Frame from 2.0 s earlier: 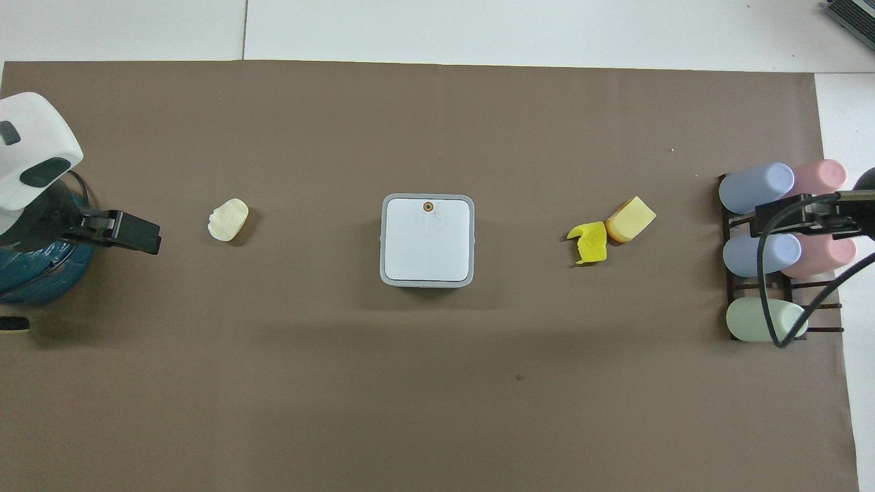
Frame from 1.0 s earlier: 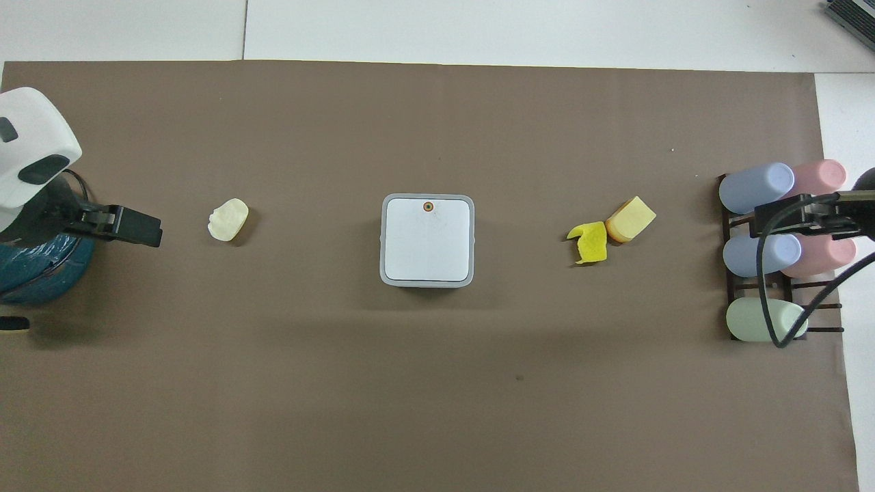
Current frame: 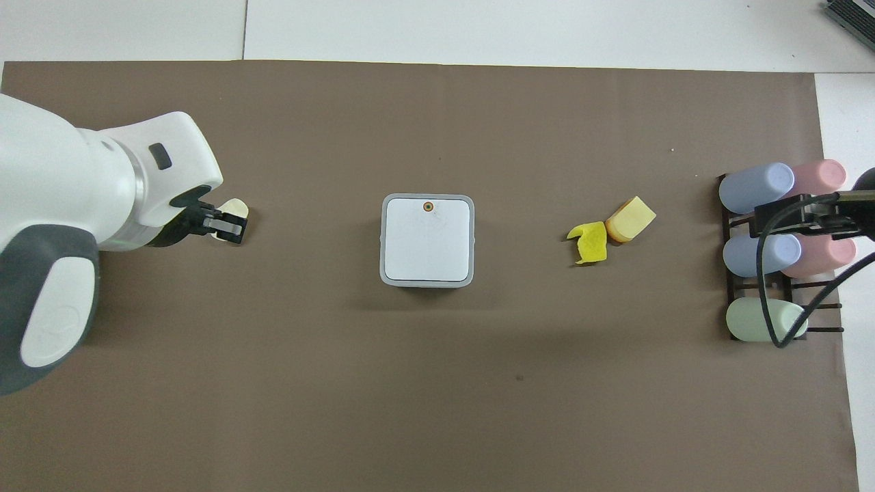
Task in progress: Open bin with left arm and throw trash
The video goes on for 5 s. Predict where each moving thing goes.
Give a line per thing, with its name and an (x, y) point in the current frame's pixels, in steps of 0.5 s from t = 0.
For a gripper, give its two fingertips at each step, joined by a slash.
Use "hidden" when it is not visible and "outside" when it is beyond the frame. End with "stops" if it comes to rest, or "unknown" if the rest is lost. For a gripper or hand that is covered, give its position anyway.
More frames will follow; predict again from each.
white bin lid: (428, 241) (428, 241) (428, 241) (428, 241) (428, 242) (427, 264) stops
pale yellow-orange fruit chunk: (630, 219) (630, 219) (630, 219) (630, 219) (630, 219) (630, 219) (630, 219) (630, 219) (630, 219) (633, 213) (549, 216)
robot's left gripper: (222, 222)/(221, 222) (315, 211)/(314, 210) (397, 202)/(397, 202) (437, 221)/(437, 221) (431, 231)/(430, 231) (357, 288)/(356, 287) (321, 262)/(311, 260) (303, 239)/(256, 226) (272, 224)/(226, 207) (256, 234)/(218, 214) (245, 227)/(235, 221)
robot's right gripper: (833, 230)/(756, 228) (831, 231)/(755, 229) (827, 233)/(751, 231) (825, 233)/(749, 232) (814, 223)/(741, 222) (770, 206)/(703, 206) (696, 192)/(641, 186) (665, 208)/(617, 200) (649, 224)/(617, 216) (633, 211)/(627, 209) (549, 214)/(545, 211)

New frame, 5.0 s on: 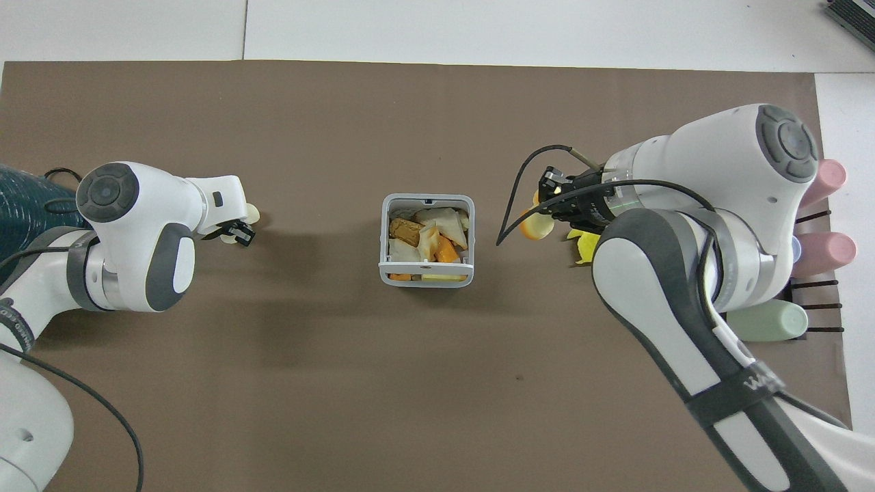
cream-white food scrap: (241, 220) (239, 194) (280, 178) (319, 183) (345, 185) (415, 217) (405, 227) stops
pale yellow-orange fruit chunk: (545, 216) (442, 235) stops
bright yellow peel: (589, 242) hidden hidden hidden hidden (589, 242) (589, 242) (588, 241) (582, 237) (545, 229) (483, 221)
robot's left gripper: (245, 226)/(235, 220) (243, 200)/(237, 196) (288, 184)/(282, 180) (327, 188)/(320, 184) (351, 187)/(345, 184) (430, 222)/(417, 218) (437, 228)/(389, 214) (400, 227)/(352, 209) (295, 207)/(241, 192) (191, 208)/(124, 194) (119, 219)/(44, 210)
robot's right gripper: (544, 214)/(540, 211) (451, 229)/(447, 226) (457, 243)/(433, 216) (465, 240)/(429, 199) (533, 216)/(490, 182) (627, 217)/(580, 209) (625, 238)/(582, 241) (614, 242)/(579, 245) (589, 244)/(587, 244) (590, 222)/(589, 222) (500, 225)/(500, 224)

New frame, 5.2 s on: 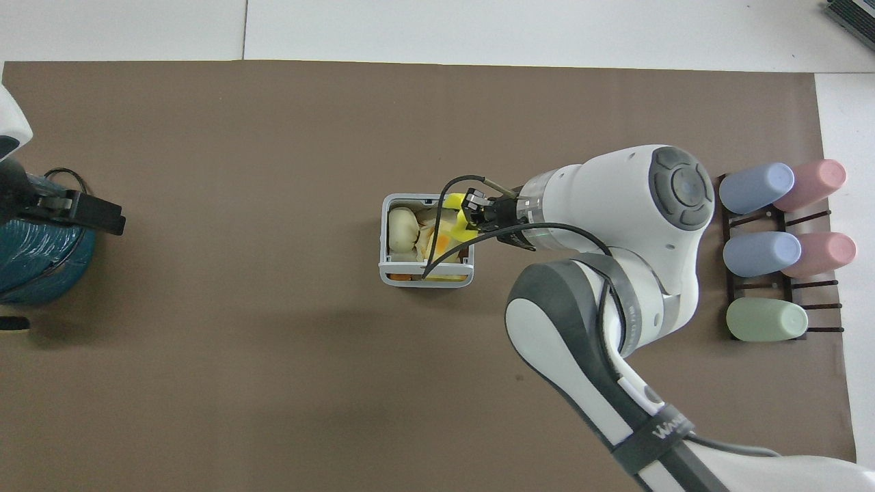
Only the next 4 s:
bright yellow peel: (462, 219) (424, 236) (420, 247) stops
robot's right gripper: (475, 226)/(474, 225) (445, 243)/(432, 234) (464, 250)/(422, 220) (582, 196)/(528, 178) (720, 179)/(655, 170) (799, 202)/(724, 194) (857, 219)/(777, 211) (852, 225)/(774, 218) (847, 231)/(771, 223)

